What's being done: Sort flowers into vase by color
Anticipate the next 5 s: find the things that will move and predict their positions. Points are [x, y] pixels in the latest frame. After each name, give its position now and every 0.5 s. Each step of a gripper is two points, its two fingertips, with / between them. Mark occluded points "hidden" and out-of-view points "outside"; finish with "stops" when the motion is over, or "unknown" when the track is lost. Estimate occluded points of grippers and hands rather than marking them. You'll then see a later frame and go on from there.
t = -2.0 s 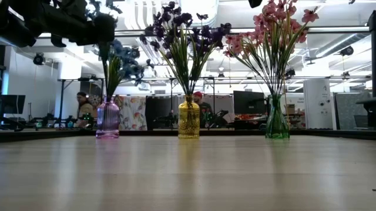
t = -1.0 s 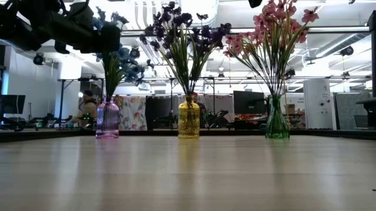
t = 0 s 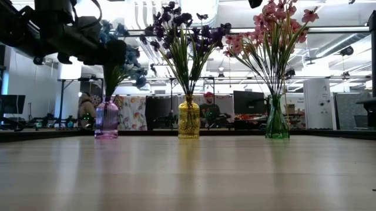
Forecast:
robot's left gripper: [111, 61]/[111, 61] [113, 64]/[113, 64] [111, 68]/[117, 68] [108, 65]/[120, 66] [109, 64]/[122, 64] [101, 61]/[115, 62] [97, 58]/[111, 59] [98, 49]/[111, 49] [88, 27]/[94, 23] outside [44, 8]/[27, 1]

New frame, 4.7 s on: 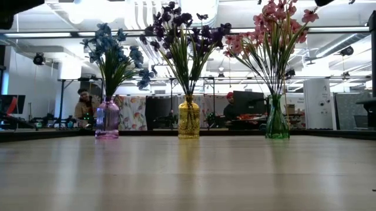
robot's left gripper: outside [52, 20]/[50, 19] [90, 50]/[90, 50] [104, 54]/[104, 54] [99, 24]/[99, 24] [91, 28]/[91, 28] [83, 25]/[83, 25] [91, 43]/[91, 43] stops
robot's right gripper: outside outside outside/[287, 4] [266, 18]/[262, 21] [274, 27]/[271, 29] [291, 21]/[288, 22] [309, 22]/[305, 23] [296, 36]/[294, 37] [295, 39]/[293, 40] stops

